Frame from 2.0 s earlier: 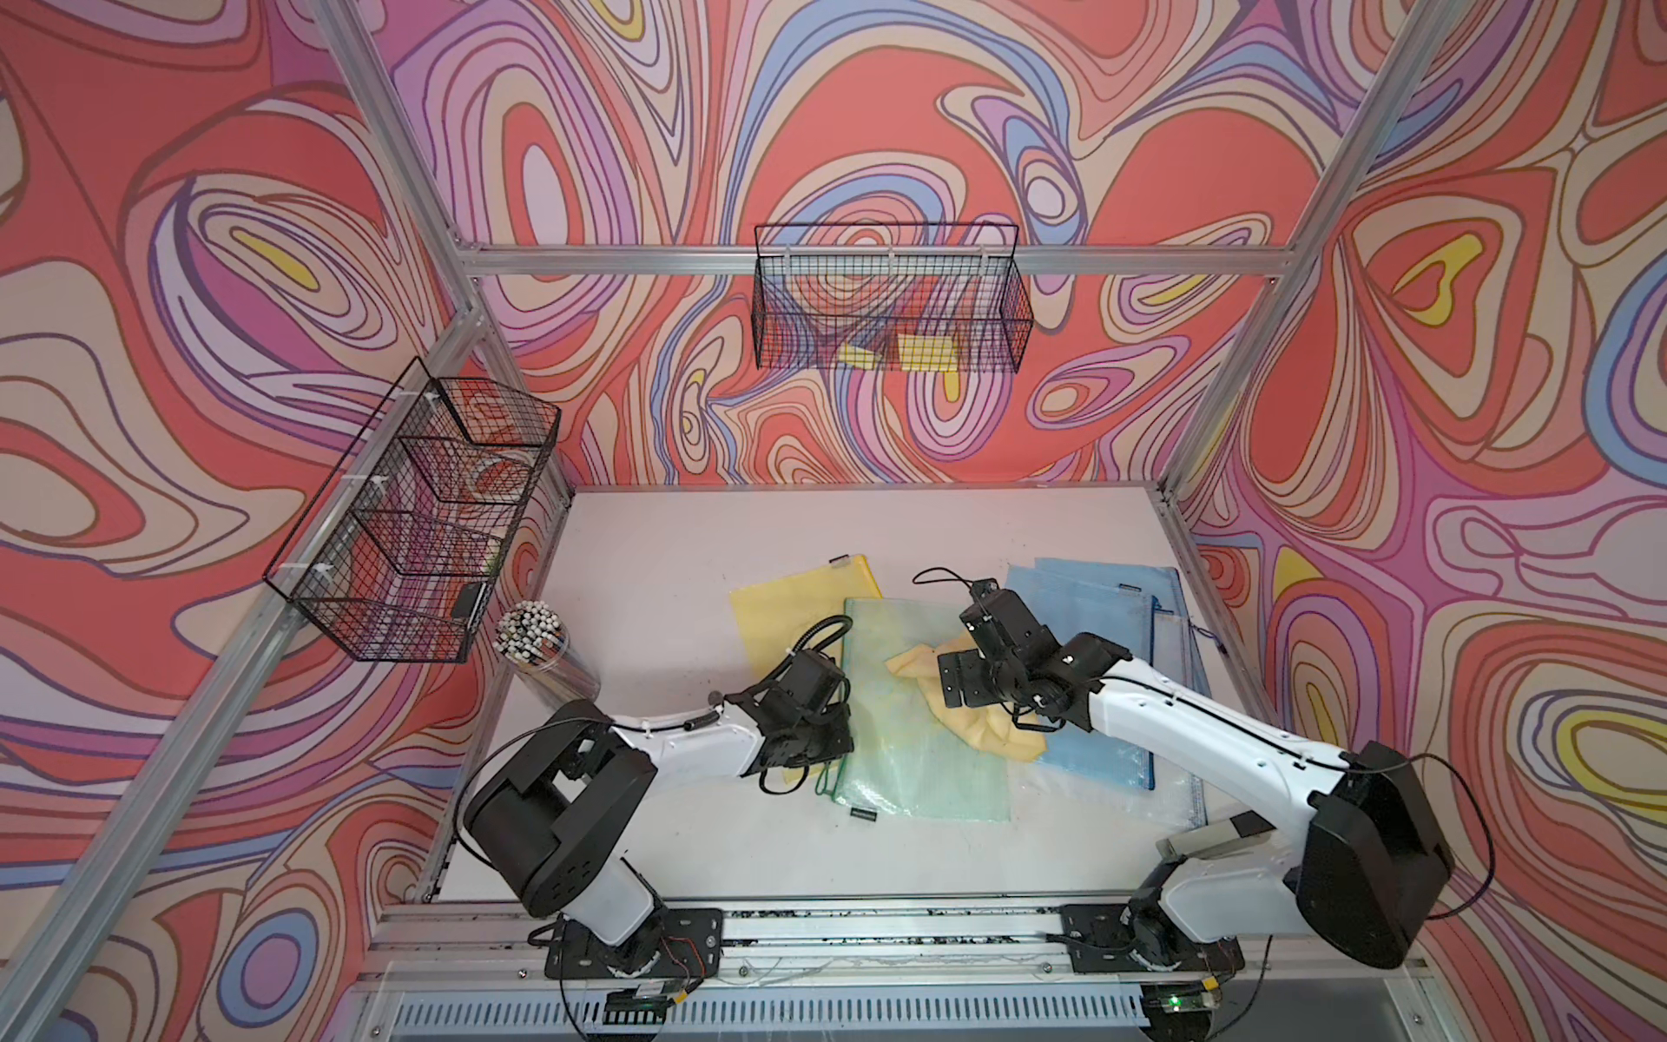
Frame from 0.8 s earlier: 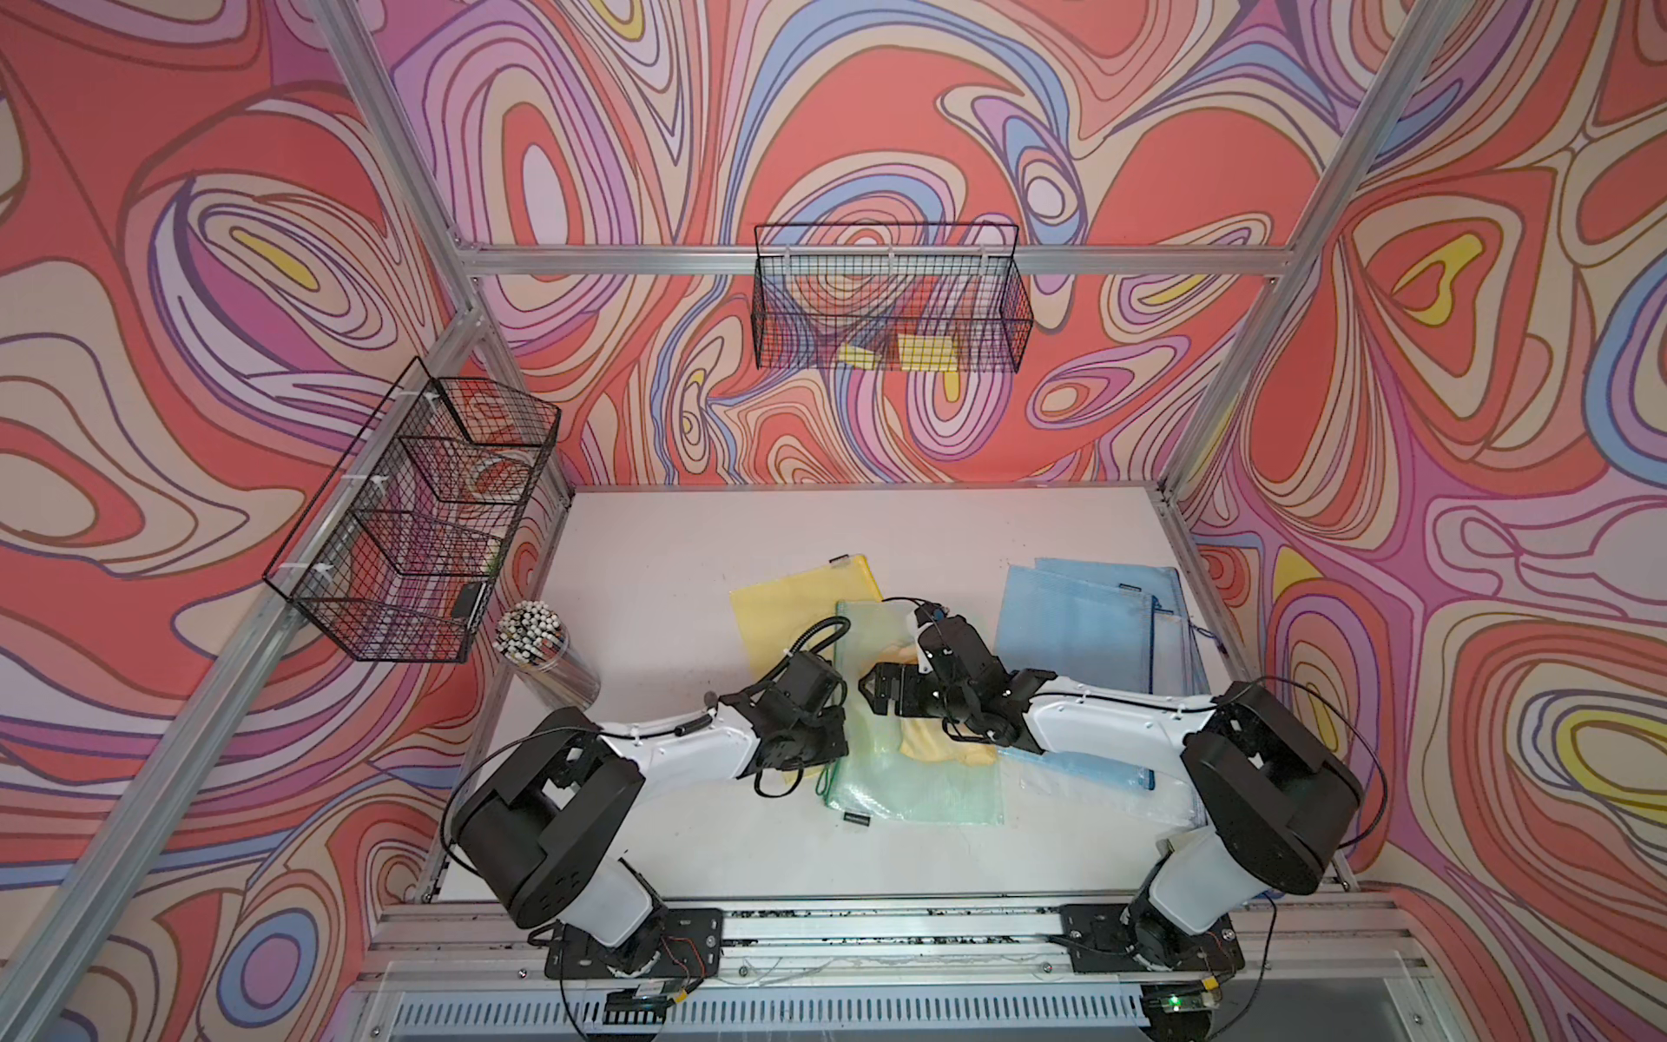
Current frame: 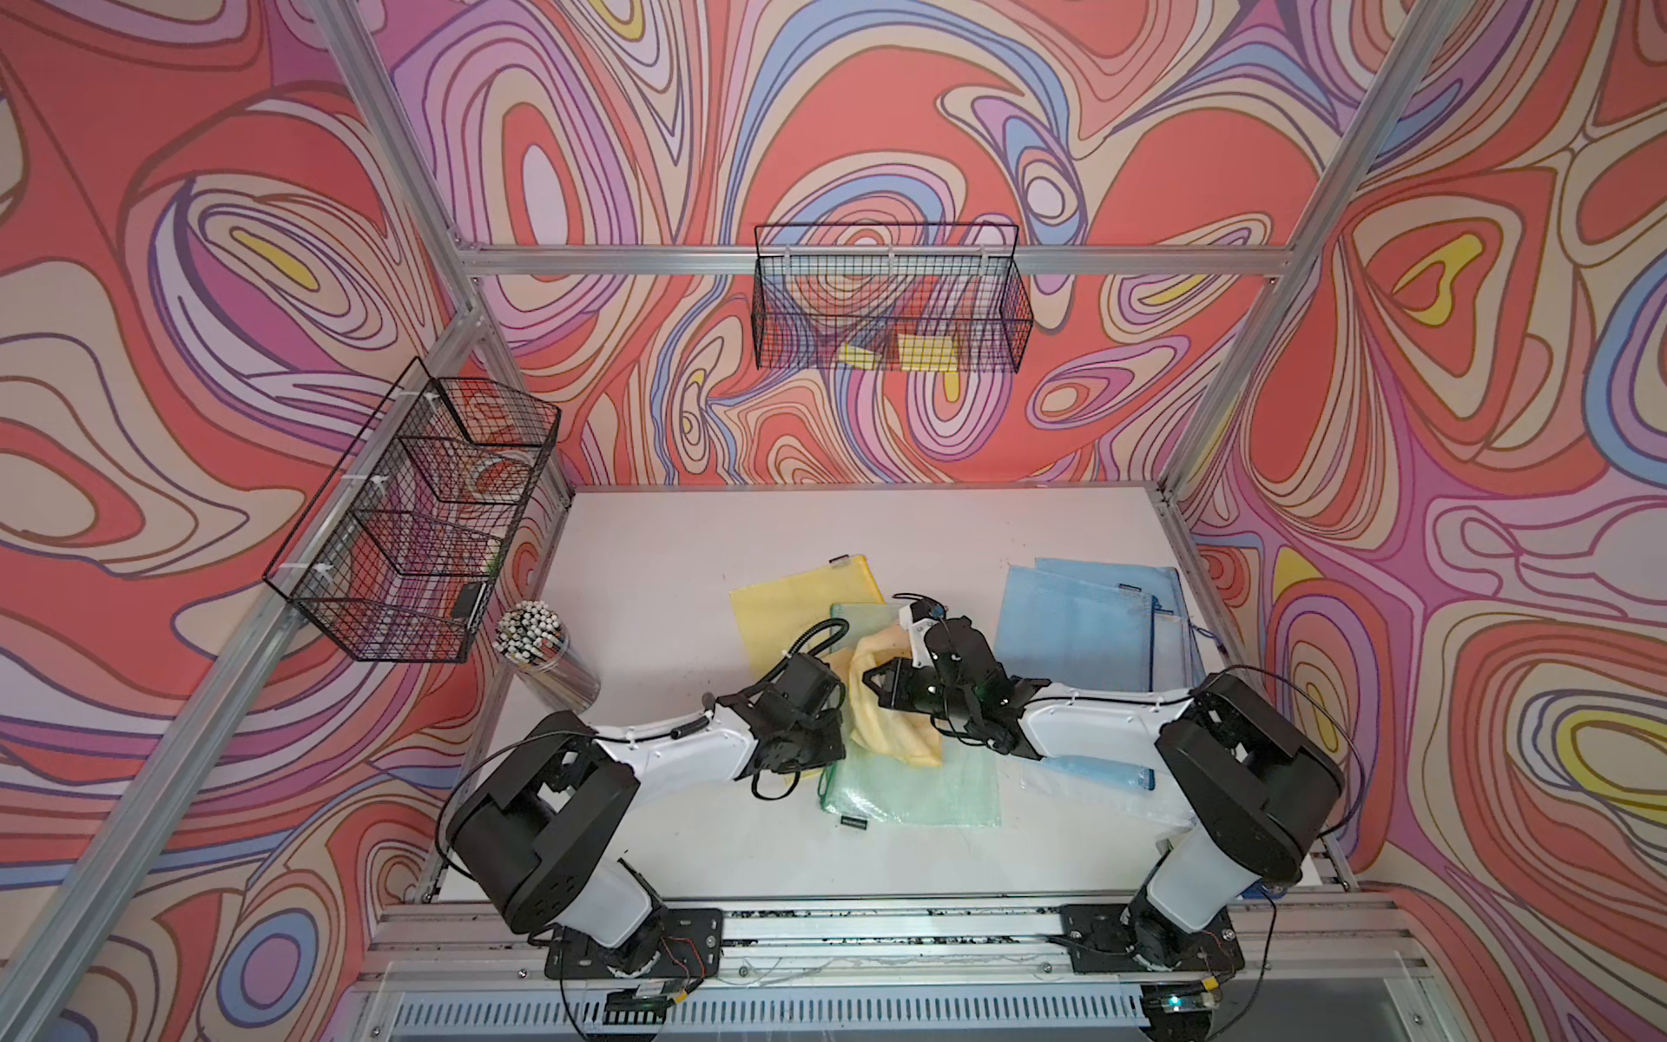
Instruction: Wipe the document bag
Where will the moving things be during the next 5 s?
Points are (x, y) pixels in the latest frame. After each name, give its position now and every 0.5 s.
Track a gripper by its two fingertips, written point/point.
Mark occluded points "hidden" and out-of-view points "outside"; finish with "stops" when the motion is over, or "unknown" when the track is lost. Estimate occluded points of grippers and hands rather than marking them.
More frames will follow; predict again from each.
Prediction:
pale orange cloth: (896, 698) (888, 696) (893, 698) (891, 702) (887, 699) (884, 704) (881, 708) (854, 688) (867, 649) (889, 631) (855, 663)
robot's right gripper: (865, 677)/(866, 678) (881, 669)/(898, 670) (913, 688)/(952, 682) (910, 687)/(951, 677) (894, 662)/(944, 647) (880, 691)/(925, 670) (890, 693)/(903, 688) (887, 643)/(888, 643) (862, 637)/(864, 637) (905, 619)/(906, 619) (865, 630)/(867, 630)

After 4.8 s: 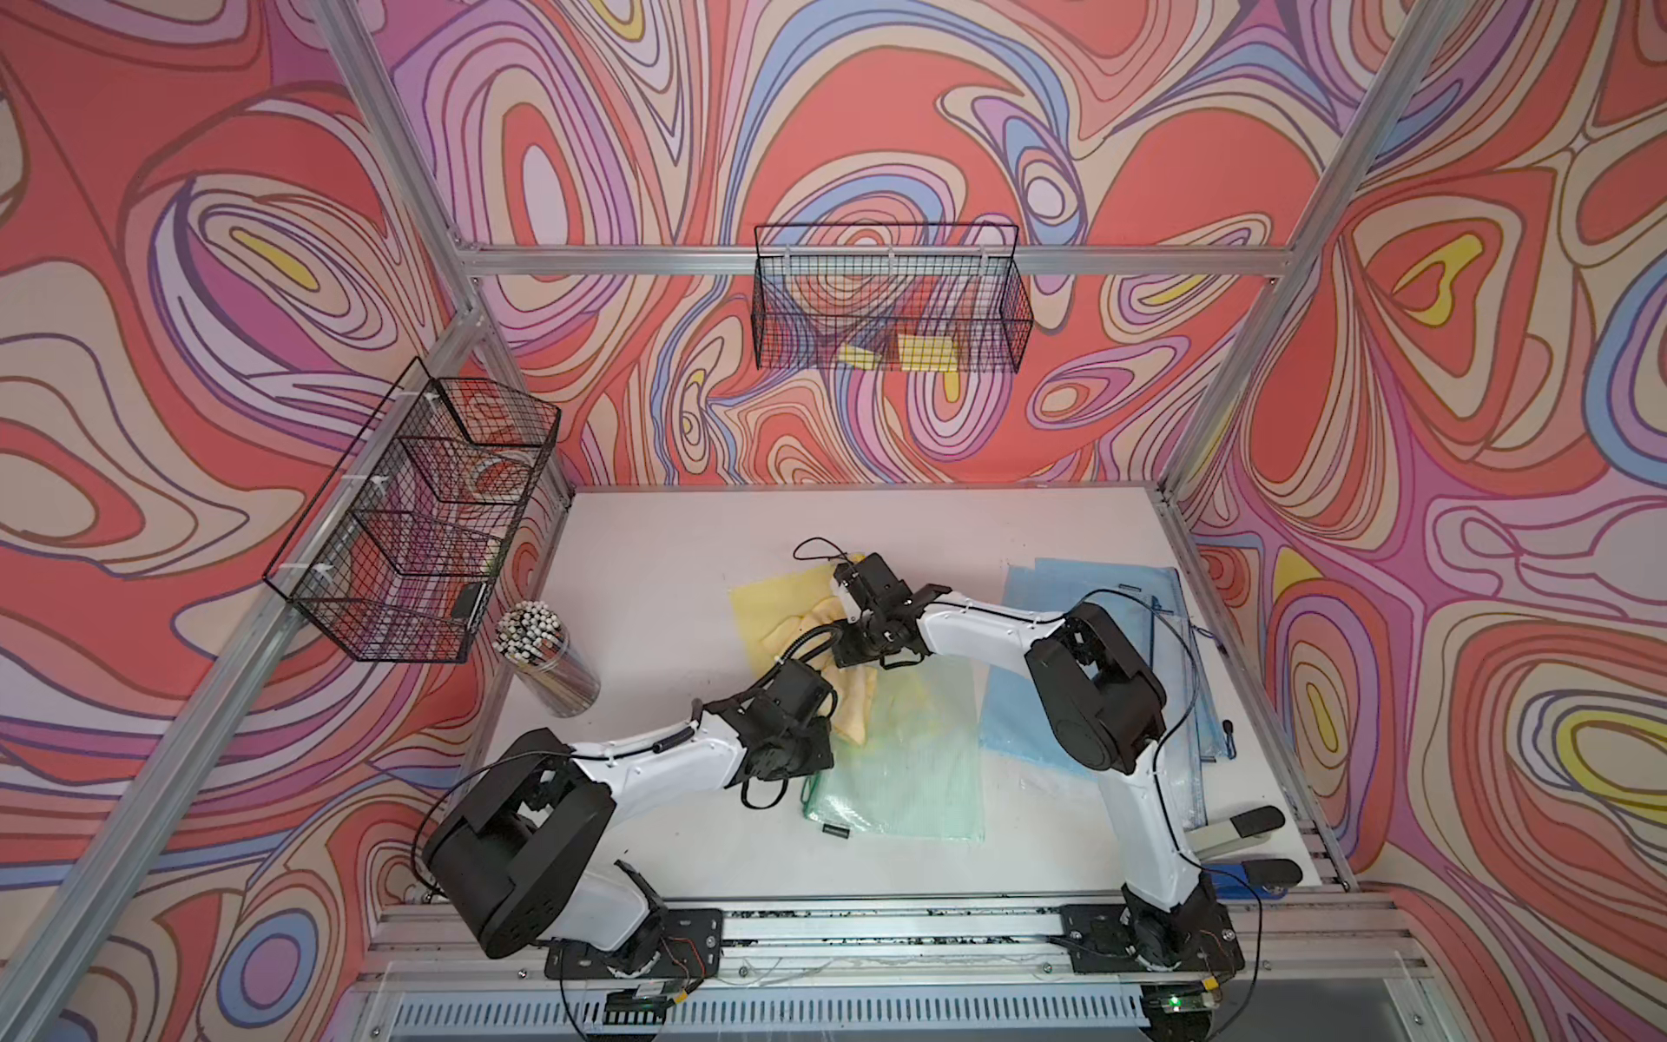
pale orange cloth: (847, 656) (868, 673) (889, 691) (914, 700) (946, 698) (927, 732) (968, 717) (975, 712) stops
robot's right gripper: (838, 649)/(840, 649) (954, 622)/(955, 622) (860, 713)/(862, 713) (970, 647)/(972, 648) (924, 669)/(926, 669) (899, 707)/(902, 708) (928, 675)/(962, 681) (945, 660)/(996, 658) (970, 707)/(1031, 738) (944, 665)/(990, 714) (951, 673)/(991, 717)

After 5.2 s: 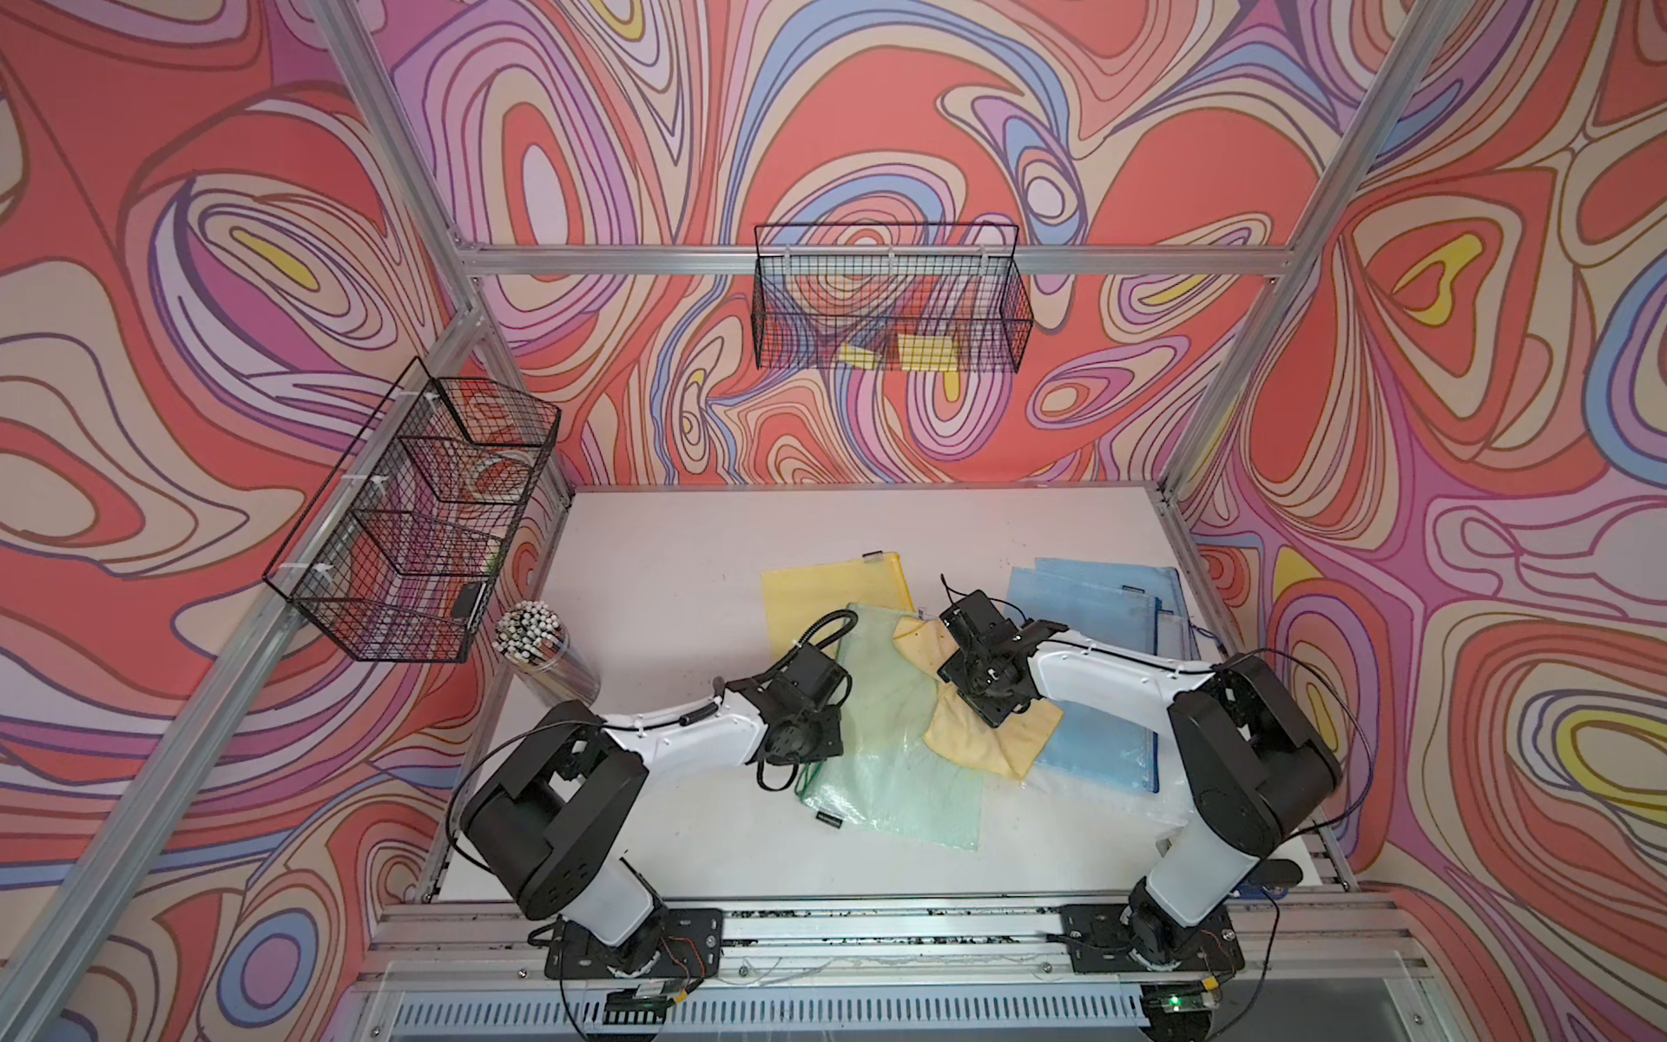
pale orange cloth: (979, 701) (959, 693) (867, 735) (876, 735) (886, 735) (862, 743) (849, 751) (884, 747) (862, 743) (860, 746) (942, 715)
green document bag: (904, 724) (901, 724) (896, 716) (888, 706) (880, 696) (863, 694) (849, 691) (849, 690) (839, 682) (832, 674) (823, 668)
robot's left gripper: (826, 743)/(826, 743) (826, 743)/(826, 743) (823, 739)/(823, 739) (825, 729)/(825, 729) (809, 724)/(809, 724) (797, 719)/(797, 719) (787, 726)/(787, 726) (779, 726)/(779, 726) (783, 719)/(783, 719) stops
robot's right gripper: (953, 675)/(983, 706) (951, 692)/(952, 693) (837, 728)/(839, 729) (968, 723)/(970, 725) (862, 740)/(863, 740) (917, 738)/(918, 738) (836, 746)/(838, 746) (856, 766)/(857, 766) (862, 753)/(864, 753) (823, 766)/(825, 767) (964, 720)/(965, 720)

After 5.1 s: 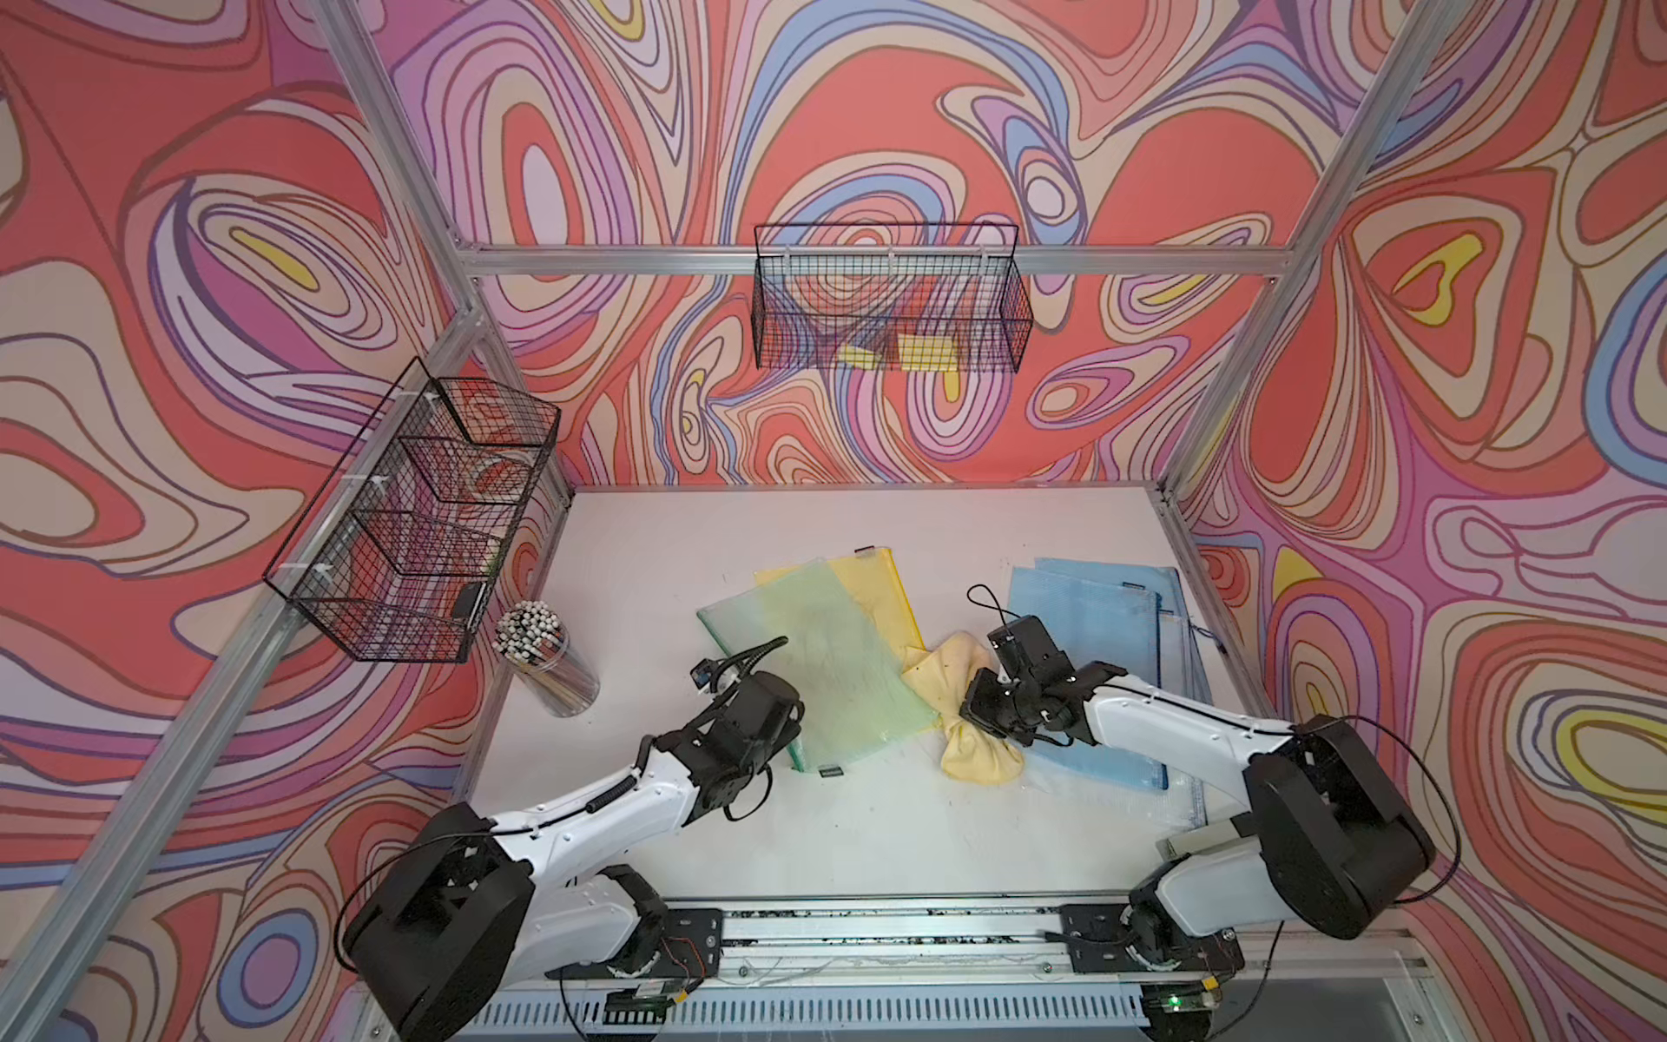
pale orange cloth: (964, 706) (933, 688) (969, 683) (1045, 685) (1008, 693) (971, 700) (954, 702) (952, 699) stops
green document bag: (820, 667) (693, 654) (727, 659) (896, 677) (899, 677) (903, 677) (904, 677) (901, 677) (892, 677) stops
robot's left gripper: (776, 717)/(776, 717) (708, 679)/(708, 679) (795, 654)/(795, 654) (957, 693)/(971, 698) (871, 675)/(935, 684) (799, 729)/(846, 721) (802, 748)/(842, 740) (784, 751)/(833, 744) (801, 749)/(834, 744) (809, 746)/(821, 744) (806, 746)/(813, 745)
robot's right gripper: (963, 714)/(965, 715) (929, 688)/(930, 688) (970, 680)/(972, 681) (1037, 680)/(1038, 681) (986, 671)/(988, 672) (960, 708)/(962, 709) (955, 707)/(957, 708) (948, 704)/(950, 705) stops

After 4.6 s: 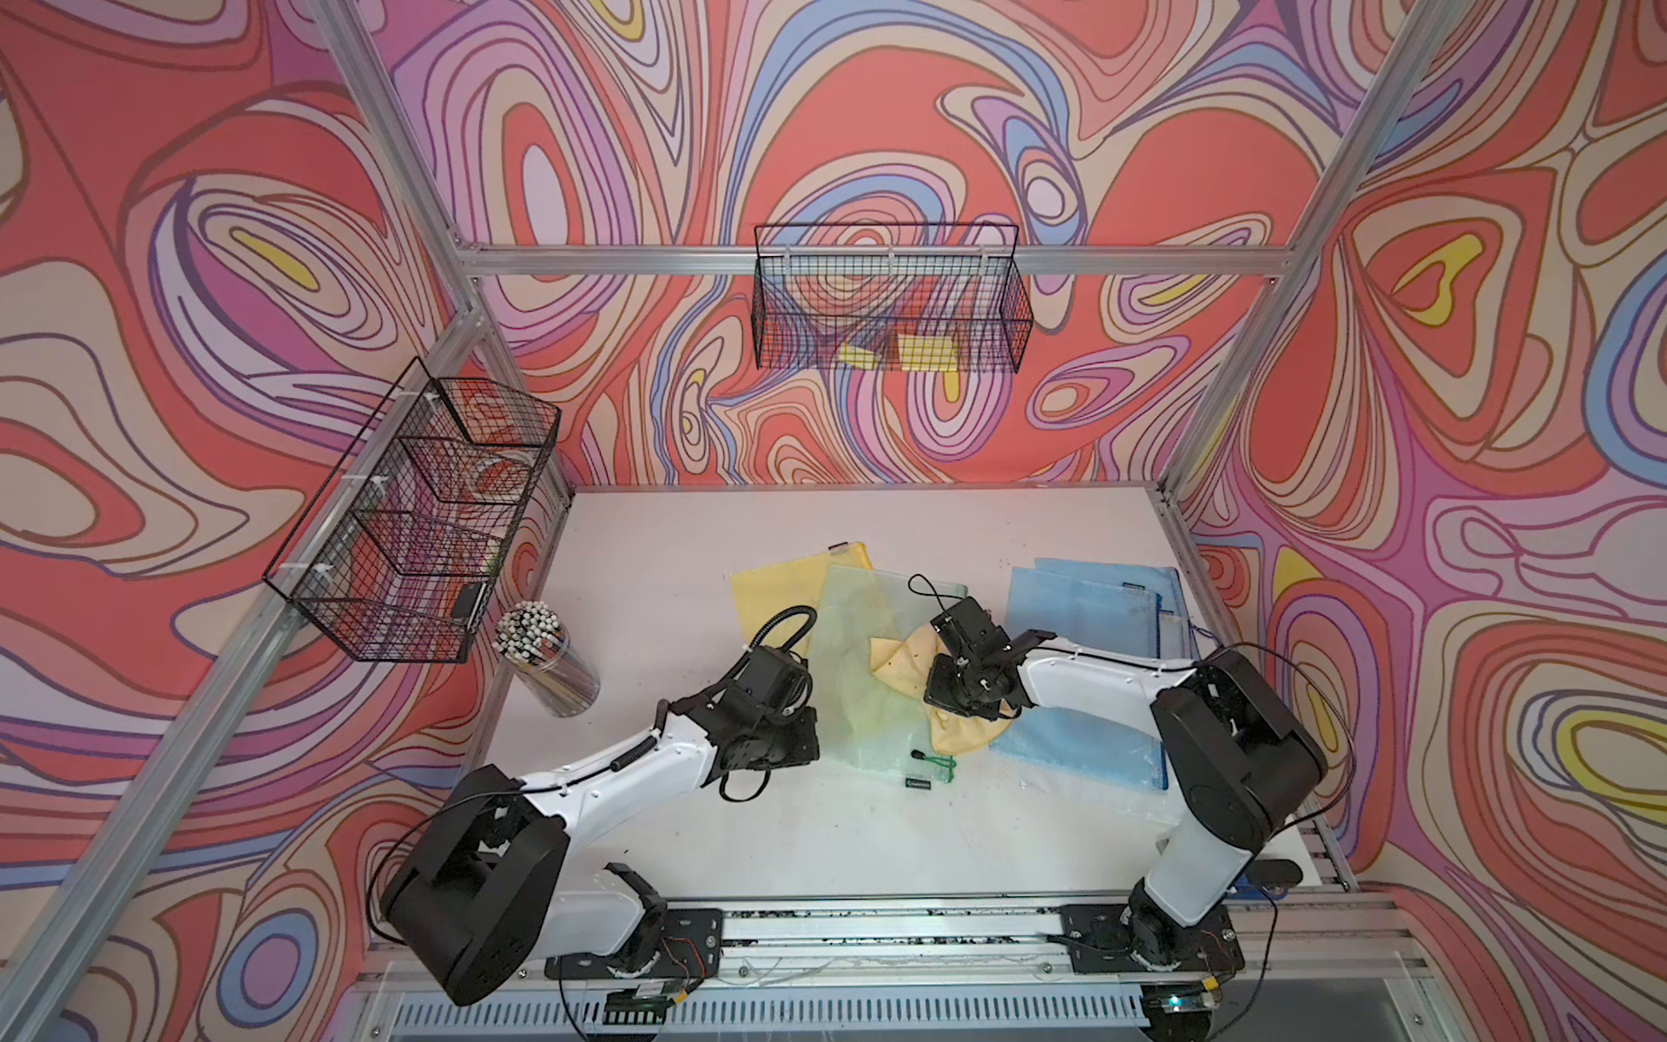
pale orange cloth: (943, 690) (943, 690) (943, 690) (943, 690) (854, 683) (847, 719) (899, 734) (859, 747) (876, 748) (847, 716) (901, 690)
robot's right gripper: (939, 699)/(941, 699) (939, 699)/(941, 699) (939, 699)/(941, 699) (939, 699)/(940, 699) (851, 686)/(853, 686) (842, 739)/(844, 739) (932, 752)/(934, 752) (830, 756)/(832, 756) (939, 788)/(940, 789) (827, 720)/(829, 721) (897, 708)/(898, 708)

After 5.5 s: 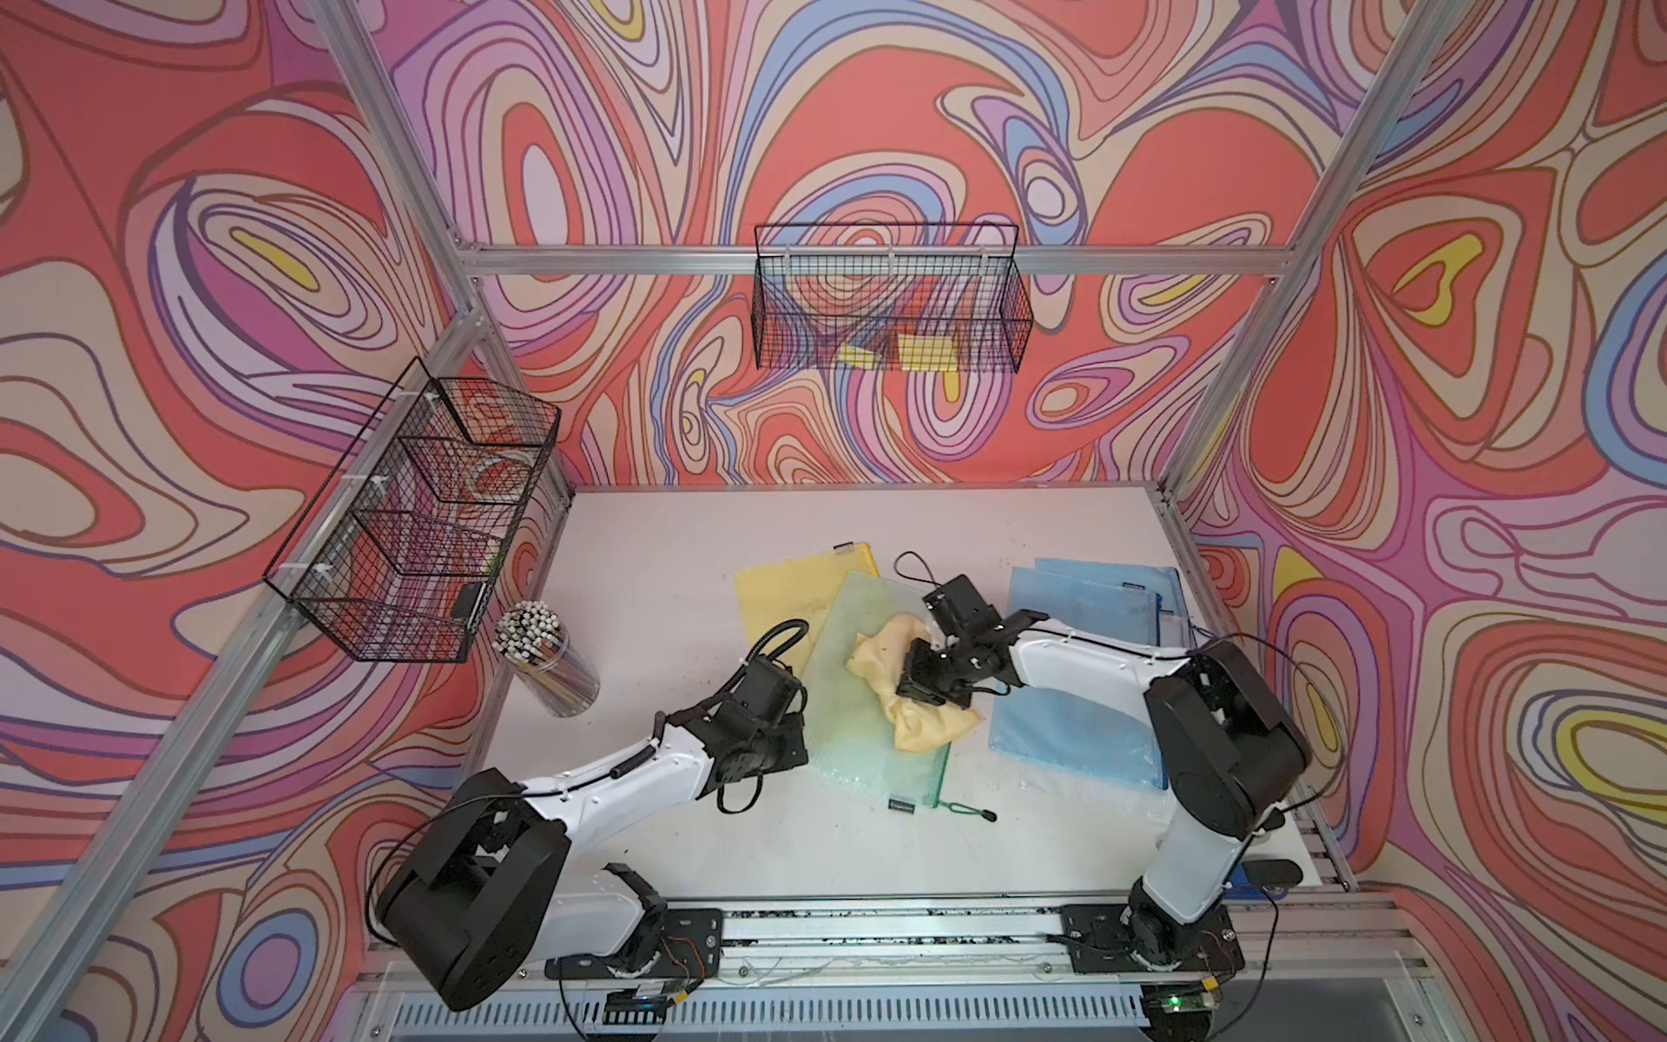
pale orange cloth: (912, 683) (860, 682) (939, 641) (829, 651) (832, 634) (836, 618) (839, 608) (843, 625) (844, 642) (937, 585) (1039, 535)
robot's left gripper: (793, 745)/(793, 745) (793, 747)/(793, 747) (792, 746)/(792, 746) (789, 751)/(789, 751) (786, 748)/(786, 748) (785, 754)/(785, 754) (785, 753)/(785, 753) (785, 752)/(785, 752) (786, 751)/(786, 751) (782, 749)/(782, 749) (709, 723)/(759, 719)
robot's right gripper: (901, 692)/(902, 693) (825, 700)/(826, 700) (955, 653)/(956, 654) (830, 670)/(831, 670) (944, 627)/(945, 628) (857, 628)/(858, 628) (865, 613)/(866, 613) (897, 606)/(899, 606) (839, 664)/(840, 664) (956, 613)/(958, 614) (1030, 545)/(1031, 546)

